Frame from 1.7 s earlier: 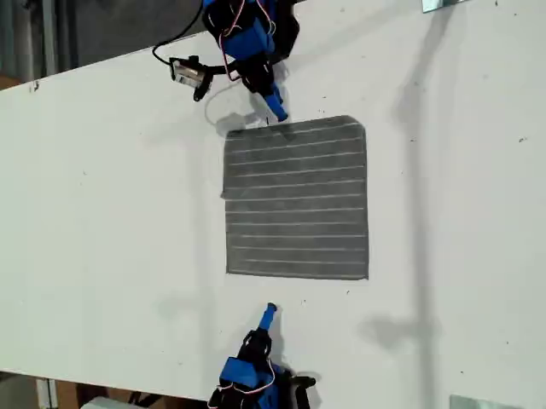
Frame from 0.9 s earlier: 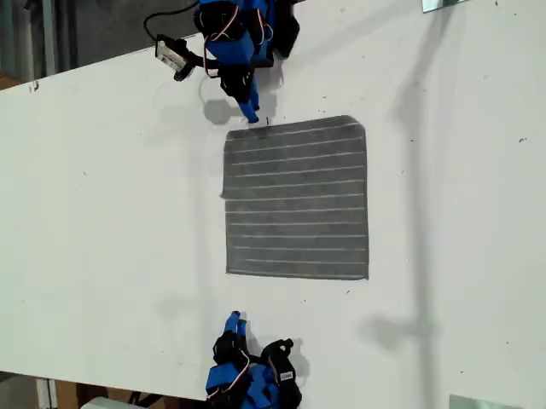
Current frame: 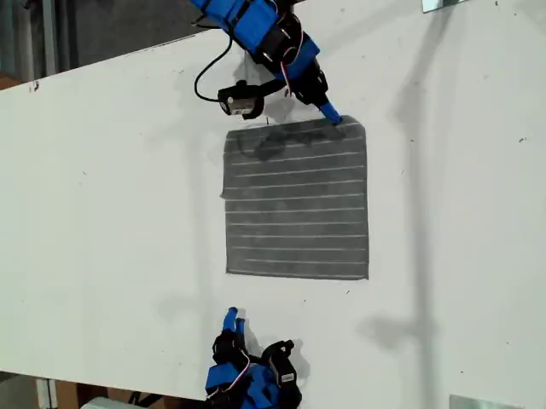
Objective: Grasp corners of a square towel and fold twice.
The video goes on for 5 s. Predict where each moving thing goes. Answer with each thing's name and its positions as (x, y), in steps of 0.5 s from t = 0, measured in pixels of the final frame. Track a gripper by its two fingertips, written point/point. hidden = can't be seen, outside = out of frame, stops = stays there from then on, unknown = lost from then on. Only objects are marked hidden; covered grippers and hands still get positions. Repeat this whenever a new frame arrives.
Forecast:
robot's left gripper: (241, 315)/(237, 308) (241, 315)/(237, 309) (241, 315)/(238, 309) (241, 315)/(238, 310) (241, 315)/(238, 309) (259, 312)/(256, 306) (288, 300)/(289, 291) (338, 286)/(344, 270) (364, 265)/(373, 250) (371, 260)/(372, 260) (371, 260)/(371, 260)
robot's right gripper: (324, 99)/(314, 74) (341, 126)/(330, 104) (334, 117)/(321, 93) (342, 120)/(330, 96) (349, 122)/(344, 113) (350, 124)/(350, 124) (350, 133)/(349, 133) stops

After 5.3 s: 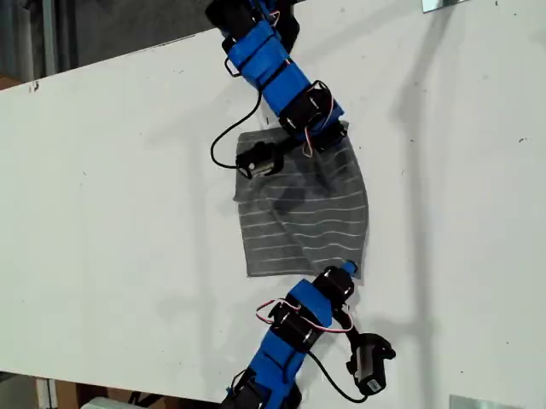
gray striped towel: (301, 203) (285, 202) (269, 200) (258, 199) (260, 196) (263, 194) (266, 195) (266, 195) (266, 195) (265, 195) (261, 194)
robot's left gripper: (353, 264)/(353, 263) (290, 263)/(290, 263) (254, 265)/(254, 265) (236, 266)/(236, 266) (258, 267)/(258, 267) (270, 270)/(270, 269) (249, 279)/(253, 264) (243, 295)/(244, 280) (248, 296)/(249, 281) stops
robot's right gripper: (335, 138)/(335, 138) (291, 144)/(291, 144) (250, 135)/(250, 134) (239, 133)/(239, 133) (263, 124)/(263, 124) (273, 121)/(272, 118) (266, 117)/(259, 93) (274, 123)/(269, 106) (292, 133)/(289, 122) (287, 134)/(287, 134) (264, 127)/(263, 126)

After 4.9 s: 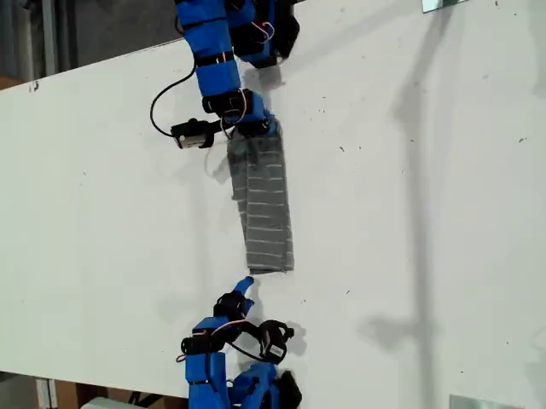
gray striped towel: (262, 194) (258, 192) (258, 192) (258, 192) (258, 192) (260, 188) (263, 182) (266, 176) (265, 192) stops
robot's right gripper: (270, 129)/(270, 129) (247, 129)/(247, 128) (253, 125)/(253, 125) (254, 119)/(249, 99) (247, 118)/(243, 93) (249, 116)/(245, 95) (253, 111)/(253, 110) (246, 134)/(246, 133) (246, 189)/(246, 188) (252, 200)/(250, 196) (254, 202)/(249, 192)

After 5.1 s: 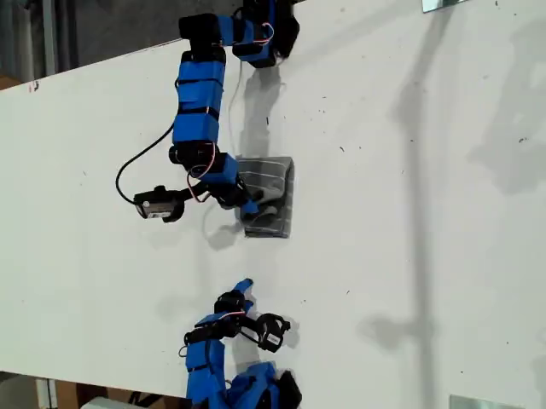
gray striped towel: (265, 196) (264, 195) (269, 196) (285, 196) stops
robot's left gripper: (249, 296)/(250, 283) (249, 296)/(250, 282) (249, 296)/(250, 282) (249, 296)/(250, 282) (249, 296)/(250, 282) (250, 297)/(250, 283) (255, 303)/(253, 292) (262, 314)/(260, 305) (263, 313)/(264, 306) stops
robot's right gripper: (249, 204)/(244, 194) (242, 204)/(238, 194) (263, 196)/(258, 186) (291, 196)/(285, 187) (287, 194)/(280, 186) (252, 147)/(251, 138) (260, 117)/(262, 109) (274, 110)/(277, 99) stops

